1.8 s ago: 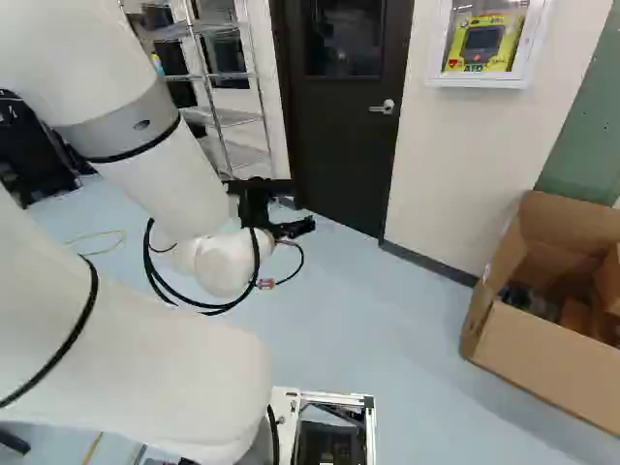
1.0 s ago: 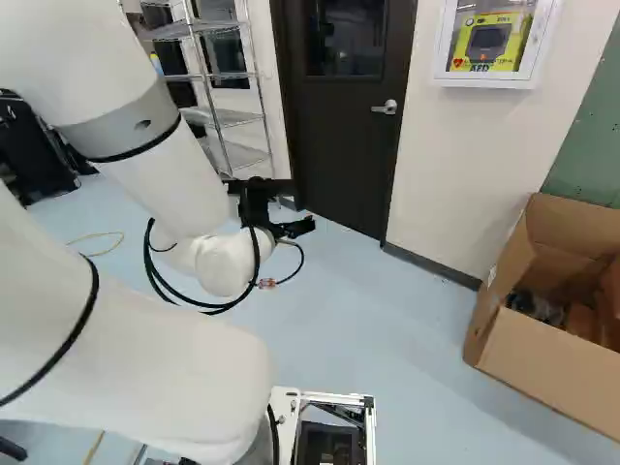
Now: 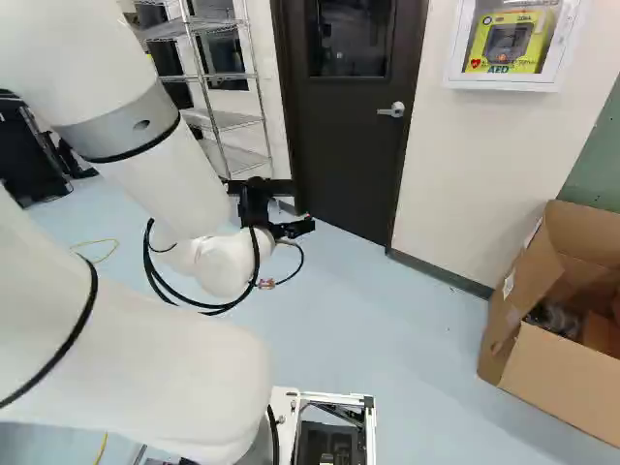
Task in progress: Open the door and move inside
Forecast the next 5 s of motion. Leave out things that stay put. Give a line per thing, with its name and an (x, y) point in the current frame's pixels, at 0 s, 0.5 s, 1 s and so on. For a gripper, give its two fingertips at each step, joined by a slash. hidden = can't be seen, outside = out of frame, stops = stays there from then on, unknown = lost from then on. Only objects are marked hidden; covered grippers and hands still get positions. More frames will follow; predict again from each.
dark door with window and lever handle: (348, 111) (339, 113) (318, 115) (296, 118) (295, 121) (276, 124) (255, 127) (231, 131) (208, 135) (197, 140) (197, 145)

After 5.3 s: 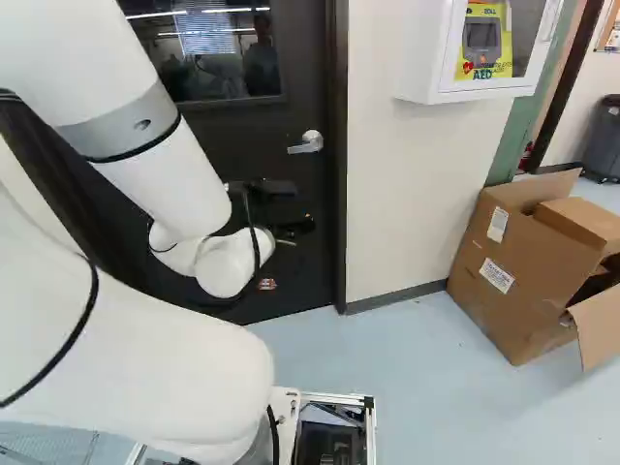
black two-finger gripper: (314, 223)/(272, 202) (316, 220)/(274, 200) (318, 213)/(276, 194) (319, 201)/(277, 182) (320, 188)/(278, 169) (319, 173)/(278, 156) (318, 157)/(277, 141) (316, 141)/(274, 126) (311, 129)/(270, 115) (309, 131)/(269, 118) (307, 134)/(268, 121)

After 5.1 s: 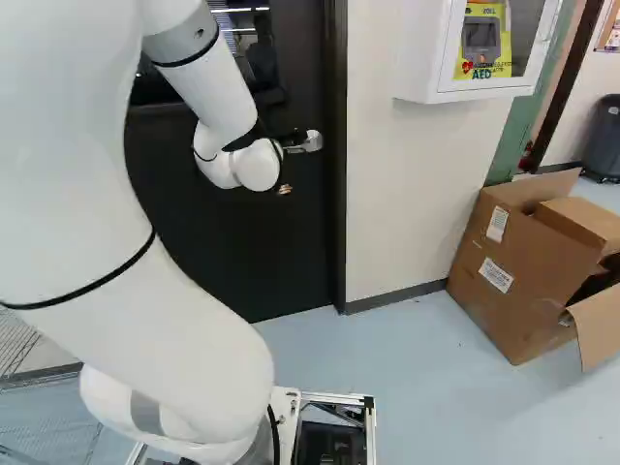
black two-finger gripper: (306, 135)/(267, 121) (306, 143)/(268, 129) (305, 152)/(268, 138) (305, 155)/(268, 140) (305, 150)/(267, 136) (305, 142)/(266, 128) (304, 133)/(265, 119) (304, 138)/(266, 124) (305, 147)/(268, 133) (306, 157)/(270, 142) (307, 165)/(272, 150)

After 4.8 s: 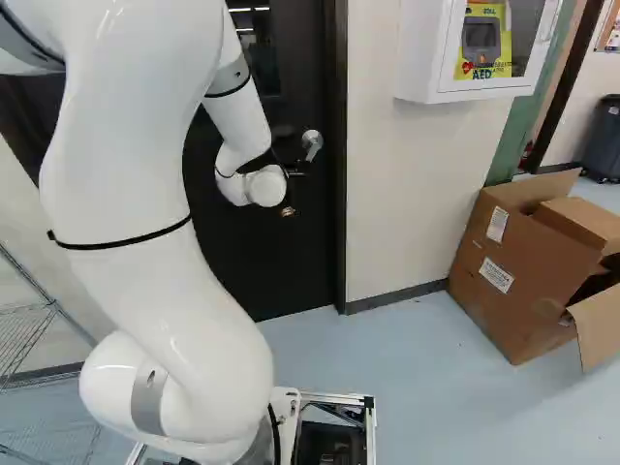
black two-finger gripper: (306, 163)/(271, 148) (307, 168)/(274, 153) (307, 165)/(275, 151) (305, 162)/(276, 149) (303, 160)/(274, 148) (301, 158)/(272, 147) (295, 159)/(265, 148) (286, 161)/(255, 149) (278, 161)/(247, 150) (272, 160)/(242, 149) (269, 160)/(239, 149)

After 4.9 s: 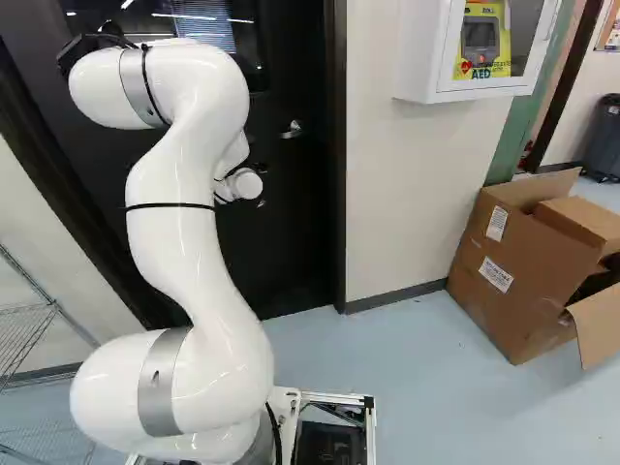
black two-finger gripper: (269, 160)/(239, 149) (266, 159)/(237, 148) (263, 158)/(235, 147) (261, 159)/(232, 149) (258, 161)/(228, 150) (263, 165)/(231, 153) (271, 170)/(237, 157) (283, 176)/(247, 161) (293, 183)/(256, 166) (302, 191)/(263, 173) (303, 192)/(263, 175)

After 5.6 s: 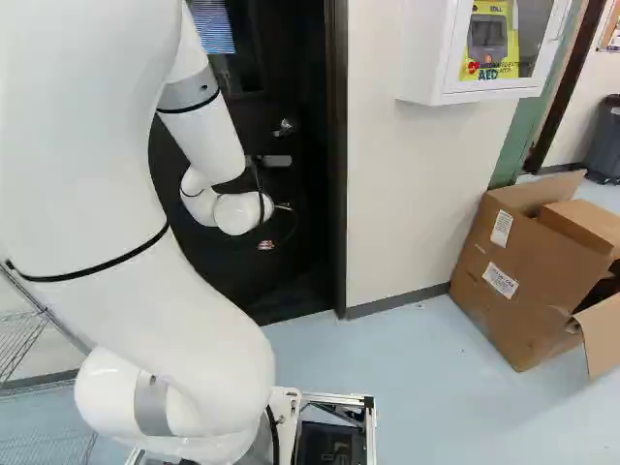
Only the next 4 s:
dark door with window and lever handle: (181, 139) (180, 143) (186, 147) (194, 152) stops

